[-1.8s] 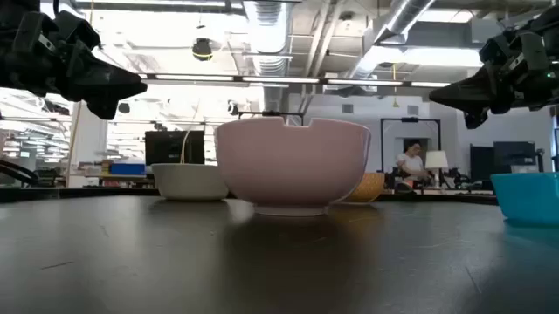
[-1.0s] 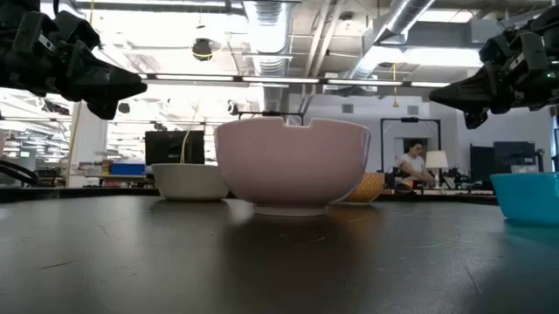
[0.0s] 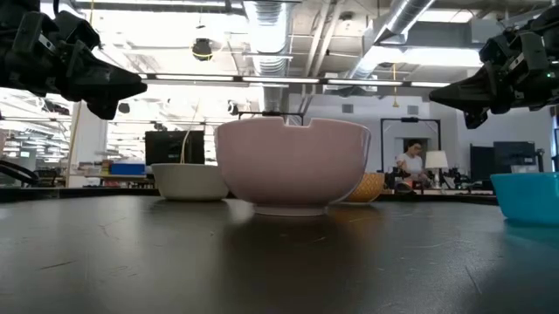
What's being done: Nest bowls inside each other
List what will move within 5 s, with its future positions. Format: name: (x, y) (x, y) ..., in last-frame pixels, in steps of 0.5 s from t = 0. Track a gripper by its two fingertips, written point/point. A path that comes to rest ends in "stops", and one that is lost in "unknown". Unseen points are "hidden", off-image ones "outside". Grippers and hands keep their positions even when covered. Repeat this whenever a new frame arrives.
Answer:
pale pink plastic bowl: hidden hidden hidden hidden hidden hidden hidden hidden (42, 159) (142, 127) (243, 96)
left gripper: (141, 78)/(148, 87) (141, 78)/(148, 87) (141, 78)/(148, 87) (141, 78)/(148, 87) (143, 78)/(148, 88) (143, 79)/(148, 90) (144, 81)/(149, 92) (144, 83)/(149, 94) (145, 85)/(150, 96) stops
right gripper: (429, 95)/(431, 98) (429, 78)/(431, 81) (429, 60)/(431, 64) (378, 21)/(381, 25) outside outside (0, 102)/(36, 128) (0, 137)/(24, 155) (42, 145)/(58, 156) (146, 112)/(158, 119) (251, 79)/(259, 83)

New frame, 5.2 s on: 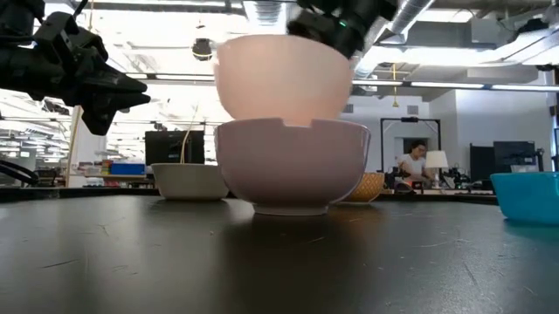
pale pink plastic bowl: (283, 83) (285, 102) (286, 120) (290, 147) (291, 155) (291, 152) (291, 146) stops
left gripper: (147, 87)/(151, 99) (148, 88)/(152, 100) (149, 89)/(152, 101) (149, 90)/(152, 101) (149, 90)/(152, 101) (150, 92)/(153, 103) (152, 99)/(153, 109) (154, 101)/(154, 111) (153, 106)/(153, 117) stops
right gripper: (293, 65)/(299, 68) (298, 89)/(304, 91) (304, 112)/(310, 113) (293, 117)/(310, 124) (282, 97)/(290, 103) (268, 112)/(280, 117) (259, 118)/(273, 122) (235, 120)/(248, 123) (222, 141)/(239, 149) (224, 162)/(242, 171) (228, 170)/(240, 175)

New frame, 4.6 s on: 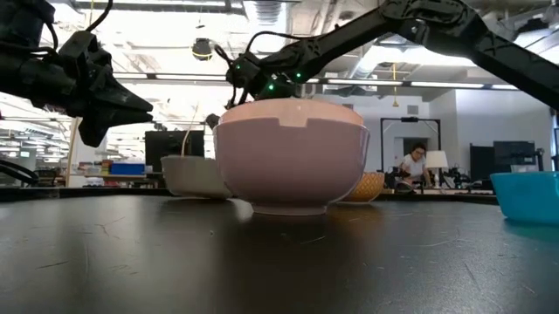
off-white shallow bowl: (201, 177) (200, 180) (208, 169) (229, 139) (250, 108) (271, 80) (284, 116) (286, 131) (287, 139) stops
right gripper: (225, 166)/(243, 174) (229, 171)/(240, 176) (239, 161)/(245, 163) (257, 128)/(264, 130) (276, 96)/(283, 97) (304, 69)/(311, 71) (317, 106)/(324, 108) (323, 121)/(331, 122) (313, 121)/(322, 124) (245, 86)/(253, 96) (215, 93)/(224, 103)

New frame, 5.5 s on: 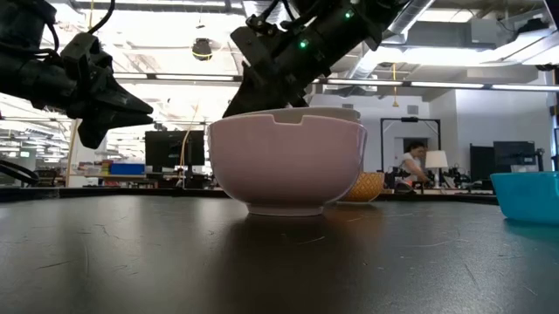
small orange patterned bowl: (355, 187) (355, 187) (355, 187) (355, 187) (355, 187) (355, 187) (355, 187) (355, 187) (355, 187) (355, 187) (329, 142)
right gripper: (220, 121)/(226, 125) (248, 92)/(258, 101) (305, 93)/(312, 101) (330, 97)/(337, 105) (335, 104)/(341, 110) (341, 108)/(348, 115) (335, 112)/(348, 119) (364, 152)/(381, 154) (366, 171)/(385, 181) (367, 172)/(386, 184) (345, 133)/(359, 144)

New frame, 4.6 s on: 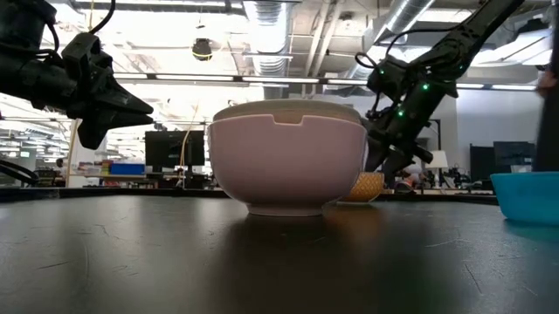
small orange patterned bowl: (355, 187) (323, 131) (291, 75) (271, 61) (259, 74) (272, 111) hidden hidden hidden hidden hidden
right gripper: (367, 173)/(386, 184) (339, 123)/(352, 134) (312, 72)/(318, 84) (297, 60)/(301, 69) (290, 72)/(297, 78) (300, 106)/(307, 110) (302, 124)/(312, 127) (298, 124)/(312, 127) (303, 112)/(313, 115) (408, 112)/(413, 111) (521, 160)/(529, 158)

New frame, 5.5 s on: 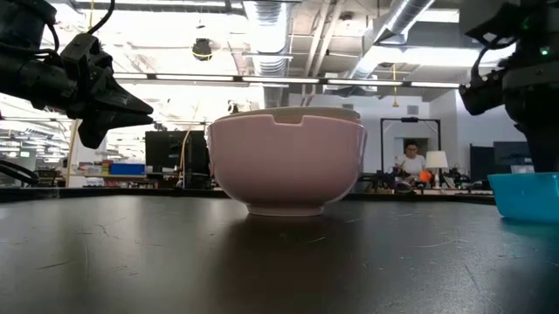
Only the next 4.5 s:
teal plastic container: (535, 197) (535, 197) (535, 197) (501, 143) (328, 36) (270, 89) (286, 109) (294, 115) (292, 122) (291, 126)
right gripper: (542, 188)/(554, 187) (556, 178)/(557, 183) (554, 192)/(557, 194) (512, 140)/(521, 140) (336, 37)/(344, 40) (282, 96)/(293, 99) (298, 114)/(308, 116) (306, 116)/(318, 117) (304, 114)/(318, 116) (302, 113)/(318, 115)

